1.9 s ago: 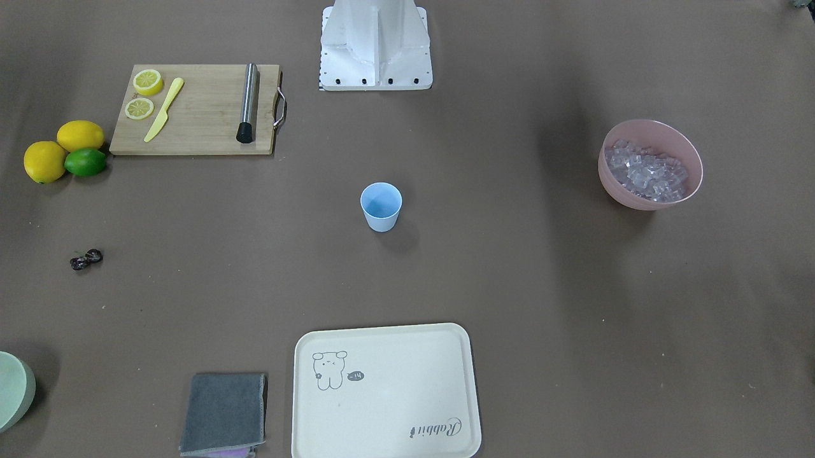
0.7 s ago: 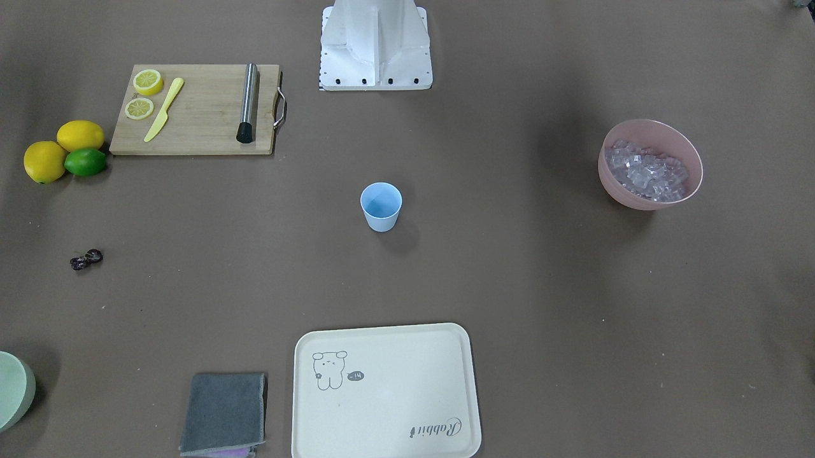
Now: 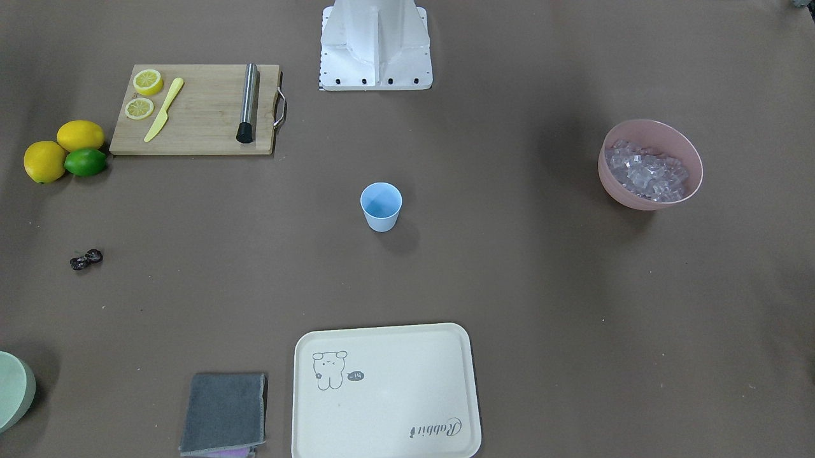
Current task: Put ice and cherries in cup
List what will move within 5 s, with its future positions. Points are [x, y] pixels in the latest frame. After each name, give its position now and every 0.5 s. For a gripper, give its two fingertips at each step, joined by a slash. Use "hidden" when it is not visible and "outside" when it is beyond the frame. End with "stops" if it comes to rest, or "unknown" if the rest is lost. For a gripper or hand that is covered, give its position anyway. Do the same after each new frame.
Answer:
clear ice cube: [643, 176] [643, 176] [643, 176] [643, 176] [643, 176] [643, 176] [637, 178] [625, 177] [613, 177] [505, 183] [416, 191]
robot's left gripper: outside outside/[794, 147] [704, 177]/[661, 160] [673, 176]/[632, 163] [657, 178]/[632, 170] [650, 182]/[626, 174] [650, 185]/[628, 176] [646, 176]/[635, 171] [619, 181]/[608, 176] [513, 193]/[502, 189] [409, 187]/[398, 184]

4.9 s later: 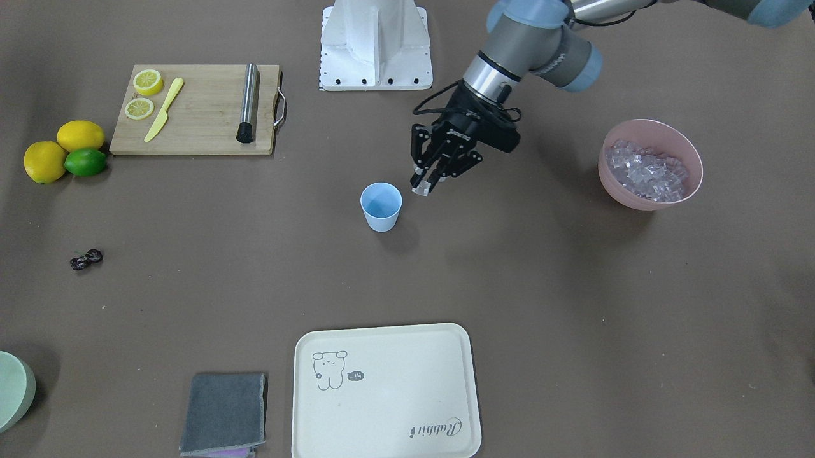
clear ice cube: [420, 188] [403, 199] [386, 209] [379, 215] stops
robot's left gripper: [426, 191]/[415, 187] [401, 191]/[389, 188] [392, 191]/[379, 188] [416, 186]/[377, 175] [502, 163]/[459, 149] [626, 146]/[581, 132] [670, 155]/[628, 140] [680, 162]/[640, 143] [693, 172]/[657, 149] [696, 183]/[661, 160] [688, 181]/[656, 156]

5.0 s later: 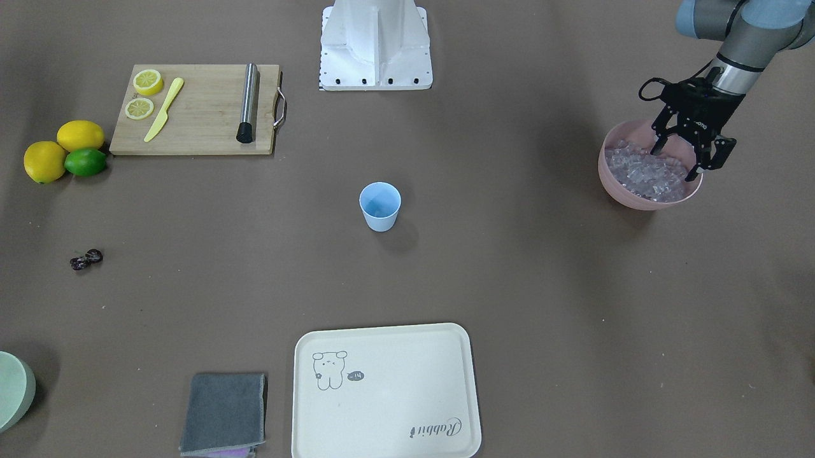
clump of clear ice cubes: [660, 168] [660, 165] [661, 163] [654, 167] [653, 167] [655, 165] [658, 163] [648, 160] [633, 157] [545, 166] [466, 175]
robot's left gripper: [687, 180]/[655, 156] [687, 174]/[659, 149] [676, 176]/[649, 150] [665, 185]/[640, 161] [659, 189]/[640, 169] [658, 187]/[643, 172] [661, 180]/[645, 164] [667, 169]/[650, 152] [641, 166]/[622, 148] [573, 179]/[553, 164] [456, 188]/[435, 175]

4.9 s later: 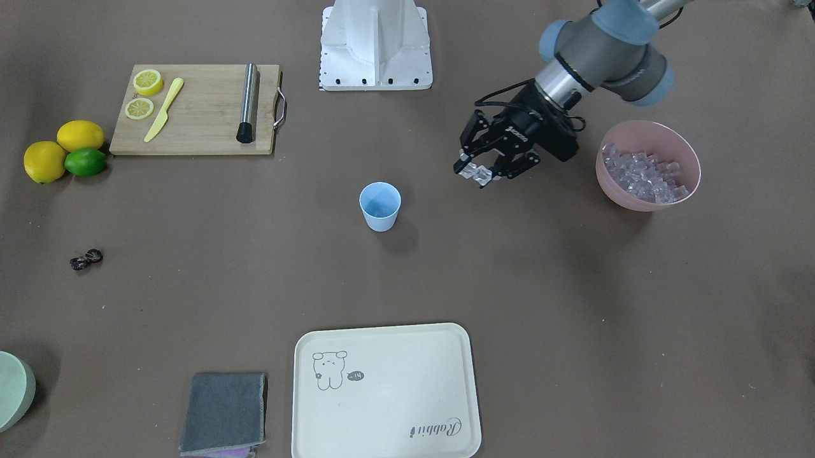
clump of clear ice cubes: [476, 173] [432, 181] [387, 190] [382, 201] [379, 210] stops
robot's left gripper: [482, 186]/[461, 173] [407, 197]/[385, 187] [391, 200]/[369, 190] [387, 199]/[364, 190] [390, 200]/[360, 189] [400, 197]/[359, 181] [476, 170]/[427, 157] [631, 162]/[575, 151] [779, 170]/[717, 156] [797, 173]/[735, 159] [798, 175]/[735, 161]
robot's right gripper: outside outside outside outside outside outside outside outside [56, 226]/outside [65, 254]/[14, 251] [77, 259]/[46, 252]

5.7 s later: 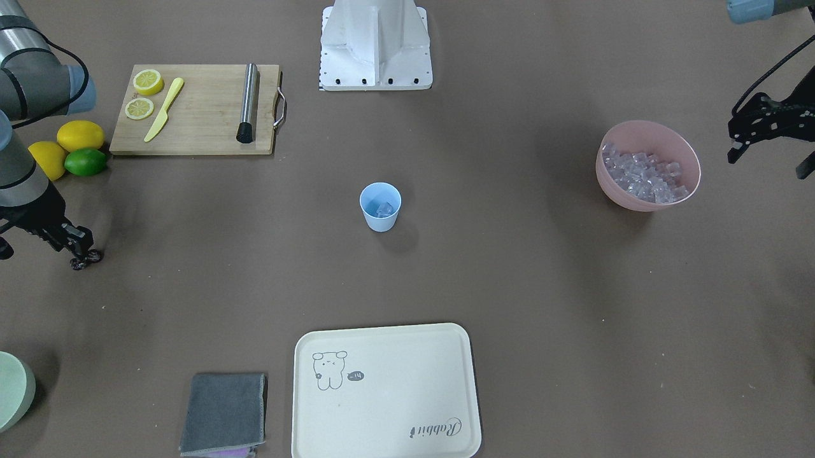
pair of dark cherries: [87, 260] [91, 263] [95, 267] [110, 268] [190, 255] [280, 230] [350, 205] [376, 202] stops
robot's left gripper: [797, 175]/[734, 160] [798, 173]/[734, 159] [798, 174]/[734, 159] [797, 174]/[734, 160] [797, 174]/[734, 160] [798, 174]/[734, 160] [801, 172]/[737, 158] [802, 173]/[738, 158] [808, 172]/[744, 159] outside/[807, 159] outside
robot's right gripper: [85, 256]/[63, 247] [89, 255]/[75, 249] [85, 253]/[83, 252] [105, 260]/[105, 260] [170, 258]/[170, 258] [291, 219]/[291, 219] [363, 188]/[363, 188] [383, 187]/[382, 187] [403, 180]/[366, 175] [349, 193]/[301, 186] [212, 234]/[155, 231]

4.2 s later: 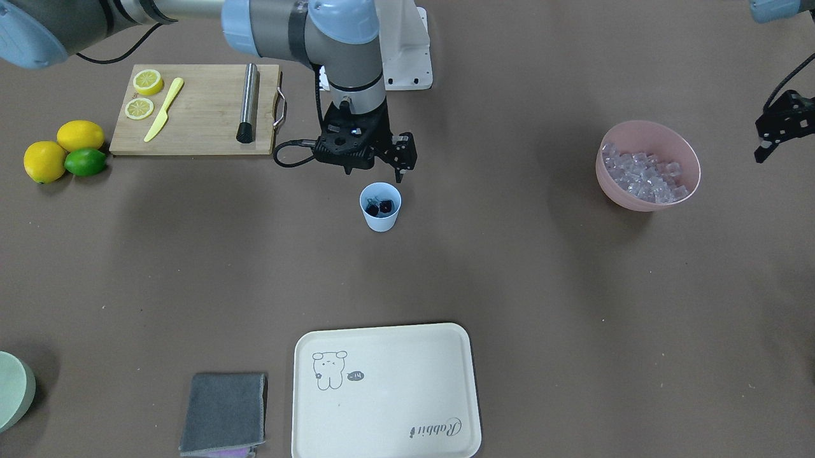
robot's left gripper: outside/[759, 159] outside outside outside outside outside outside outside outside/[812, 160] outside/[808, 153] outside/[808, 153]
robot's right gripper: [396, 181]/[353, 174] [314, 206]/[264, 199] [156, 240]/[96, 239] outside outside outside outside outside outside outside outside

